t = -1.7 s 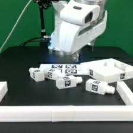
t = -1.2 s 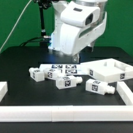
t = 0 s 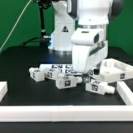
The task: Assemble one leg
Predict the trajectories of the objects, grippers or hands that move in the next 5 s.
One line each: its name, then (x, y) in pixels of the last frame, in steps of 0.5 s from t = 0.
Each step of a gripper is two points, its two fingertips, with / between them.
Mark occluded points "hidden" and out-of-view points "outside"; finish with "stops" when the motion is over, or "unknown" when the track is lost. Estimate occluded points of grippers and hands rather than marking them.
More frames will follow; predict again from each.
white tagged table leg: (100, 87) (92, 81) (85, 74) (78, 68) (58, 75) (40, 83) (32, 90) stops
gripper: (88, 79)/(96, 73) (90, 90)/(97, 83) (89, 86)/(93, 82) (64, 68)/(67, 64) (51, 69)/(56, 65) (30, 82)/(34, 78) (21, 91)/(25, 86) (23, 87)/(32, 77) (49, 75)/(55, 67) (54, 77)/(60, 70) (64, 85)/(68, 77)

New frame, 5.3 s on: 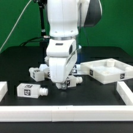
white tagged table leg: (69, 82) (68, 81) (46, 68) (28, 64) (21, 67) (17, 73) (16, 75) stops
gripper: (64, 88)/(69, 79) (65, 85)/(67, 81) (41, 71)/(43, 68) (25, 67)/(28, 64) (14, 69)/(18, 66) (11, 76)/(15, 73) (10, 71)/(21, 64) (43, 54)/(58, 51) (50, 55)/(65, 51) (79, 64)/(94, 61) (86, 77)/(100, 72)

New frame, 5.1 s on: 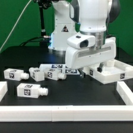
white square tabletop: (108, 71) (108, 71) (104, 68) (93, 58) (92, 58) (87, 61) (87, 65) (94, 75) (94, 78) (98, 92) (98, 93)
gripper: (85, 77)/(99, 73) (88, 76)/(97, 73) (87, 73)/(88, 73) (70, 59)/(72, 59) (70, 60)/(71, 60) (61, 60)/(63, 60) (61, 64)/(63, 64) (64, 76)/(66, 75) (65, 78)/(67, 78) (66, 94)/(68, 94) (66, 95)/(68, 95)

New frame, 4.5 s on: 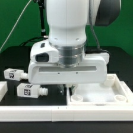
white square tabletop: (98, 92) (98, 93) (98, 95) stops
gripper: (66, 94)/(68, 94) (66, 95)/(68, 95) (67, 96)/(69, 96) (63, 93)/(71, 93) (49, 71)/(72, 70) (47, 71)/(69, 70) (39, 68)/(60, 64) (33, 70)/(52, 65) (35, 71)/(53, 66) (33, 71)/(51, 68) (29, 74)/(48, 71)

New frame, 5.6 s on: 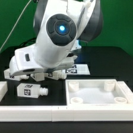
white tagged table leg: (37, 74) (37, 74) (38, 73) (43, 66) (58, 55) (74, 52) (83, 53) (94, 54) (103, 60) (111, 68) (118, 77)
white tagged table leg: (55, 74) (57, 73) stops
gripper: (29, 74)/(47, 72) (29, 76)/(47, 73) (34, 75)/(43, 74) (42, 63)/(51, 62) (47, 58)/(56, 57) (76, 45)/(86, 44) (73, 47)/(83, 47) (94, 46)/(106, 46) (92, 46)/(103, 46) (114, 60)/(125, 59) (116, 69)/(127, 68)

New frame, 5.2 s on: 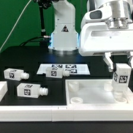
white tagged table leg: (121, 80) (123, 85) (124, 86) (124, 87) (124, 87) (124, 87) (123, 87) (122, 87) (121, 86) stops
gripper: (116, 70)/(127, 70) (119, 76)/(130, 75) (118, 77)/(129, 77) (113, 78)/(131, 77) (114, 76)/outside (116, 83)/outside (111, 84)/outside (116, 83)/(128, 84) (118, 83)/(128, 85) (122, 82)/(127, 86) (112, 81)/outside

